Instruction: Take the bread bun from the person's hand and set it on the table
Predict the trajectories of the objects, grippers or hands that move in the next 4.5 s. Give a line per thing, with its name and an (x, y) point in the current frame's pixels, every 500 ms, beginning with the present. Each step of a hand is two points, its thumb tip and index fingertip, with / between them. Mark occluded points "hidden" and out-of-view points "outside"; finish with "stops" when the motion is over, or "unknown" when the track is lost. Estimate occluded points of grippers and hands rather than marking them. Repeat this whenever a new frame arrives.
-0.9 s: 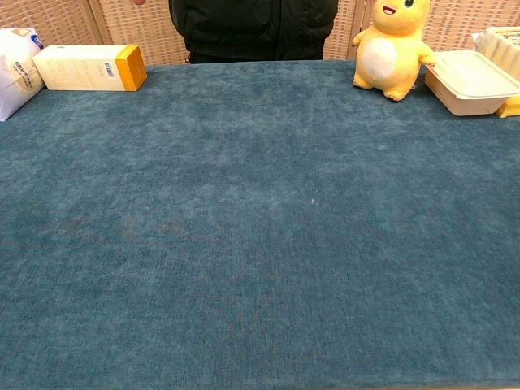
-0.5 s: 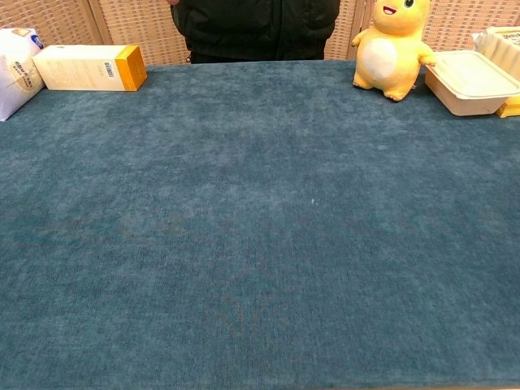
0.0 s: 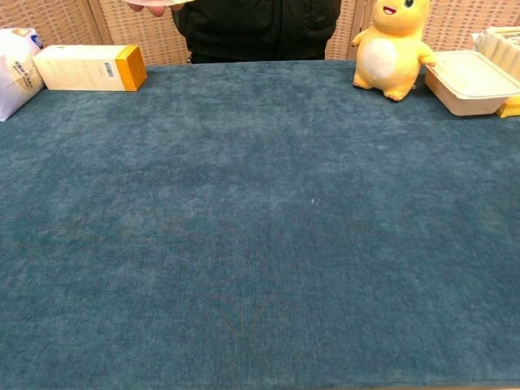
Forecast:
orange jelly cup: (158, 1) hidden hidden hidden hidden hidden hidden (19, 47) (73, 100) (110, 144)
five-fingered robot hand: outside outside outside outside outside outside outside (30, 94)/(49, 43) (88, 141)/(99, 94) (52, 131)/(72, 44)

